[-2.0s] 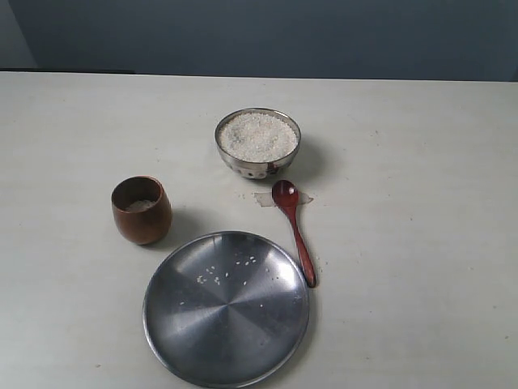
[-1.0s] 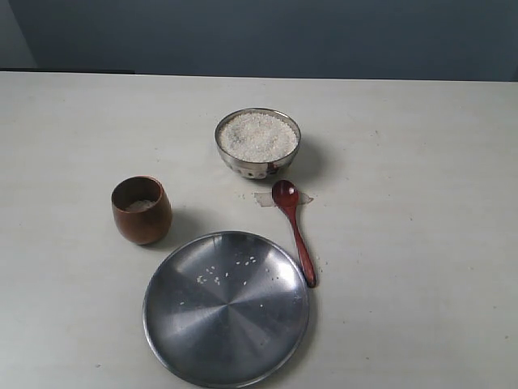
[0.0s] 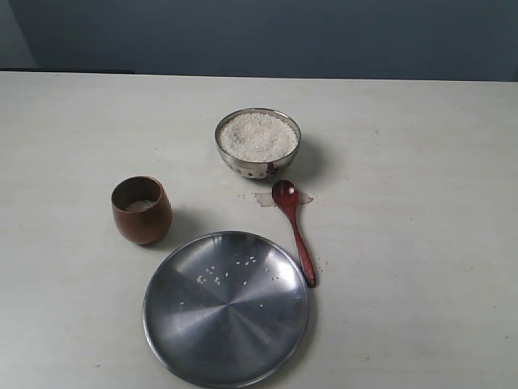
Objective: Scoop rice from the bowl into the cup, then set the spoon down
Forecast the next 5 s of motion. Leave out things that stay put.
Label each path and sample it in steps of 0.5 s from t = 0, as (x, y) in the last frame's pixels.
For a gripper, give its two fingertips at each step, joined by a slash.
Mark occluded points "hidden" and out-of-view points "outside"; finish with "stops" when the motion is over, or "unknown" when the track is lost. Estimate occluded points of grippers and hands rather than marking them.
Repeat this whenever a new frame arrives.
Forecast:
robot's right gripper: outside outside outside (386, 58)/(386, 58) (329, 179)/(329, 179) (309, 233)/(309, 233) (298, 245)/(319, 239) (289, 228)/(310, 223) (274, 243)/(295, 236) (272, 240)/(292, 233) (266, 223)/(286, 217)

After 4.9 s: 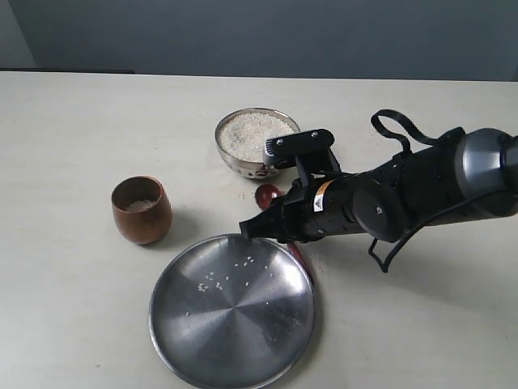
red wooden spoon: (285, 232) (285, 232) (285, 232) (285, 232) (285, 232) (328, 211) (329, 210) (338, 207) (371, 207) stops
robot's right gripper: (266, 224)/(287, 218) (270, 226)/(287, 222) (291, 228)/(308, 224) (274, 234)/(296, 227) (277, 241)/(299, 233) (338, 227)/(359, 218) (358, 225)/(375, 209) (356, 237)/(363, 230) (393, 235)/(404, 232) (382, 236)/(405, 229) (374, 231)/(396, 222)

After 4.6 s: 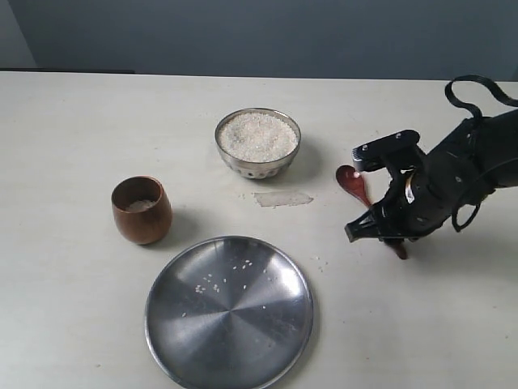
red wooden spoon: (372, 210) (372, 210) (372, 210) (372, 209) (374, 206) (373, 136) (334, 129) (300, 127) (283, 142) (277, 151) (276, 152)
robot's right gripper: (378, 235)/(401, 227) (382, 226)/(405, 217) (392, 230)/(405, 225) (385, 241)/(407, 234) (389, 244)/(400, 240) (396, 168)/(407, 160) (371, 114)/(377, 100) (361, 121)/(364, 107) (340, 132)/(340, 119) (333, 147)/(334, 134) (318, 168)/(322, 156)

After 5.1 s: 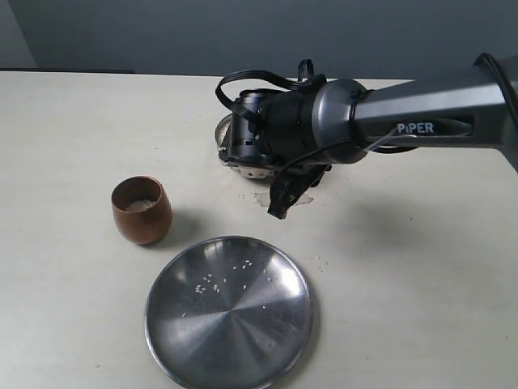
red wooden spoon: (276, 152) (277, 152) (277, 149) (274, 141) (261, 144) (233, 164) (198, 177) (183, 188) (182, 190) stops
robot's right gripper: (315, 172)/(320, 161) (311, 182)/(319, 172) (302, 187)/(312, 178) (296, 181)/(306, 173) (283, 177)/(294, 169) (254, 199)/(264, 189) (227, 213)/(235, 200) (240, 214)/(245, 200) (240, 205)/(245, 190) (242, 198)/(245, 183) (235, 189)/(235, 174)

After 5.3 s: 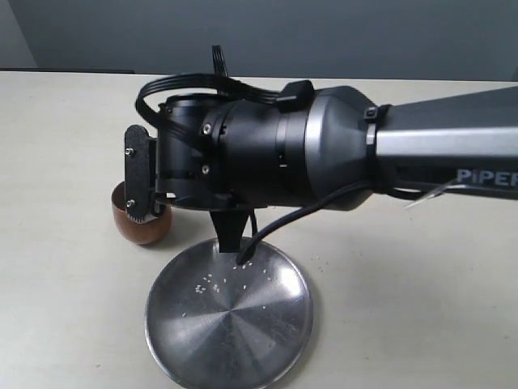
red wooden spoon: (180, 192) (180, 194) (181, 195) (181, 195) (237, 156) (253, 248) (246, 294) (240, 293) stops
robot's right gripper: (236, 180)/(236, 165) (232, 180)/(230, 164) (236, 175)/(235, 160) (241, 167)/(240, 152) (259, 190)/(269, 180) (275, 283)/(286, 272) (273, 336)/(284, 325) (268, 337)/(279, 326) (257, 329)/(275, 310) (283, 230)/(284, 230) (345, 251)/(345, 250)

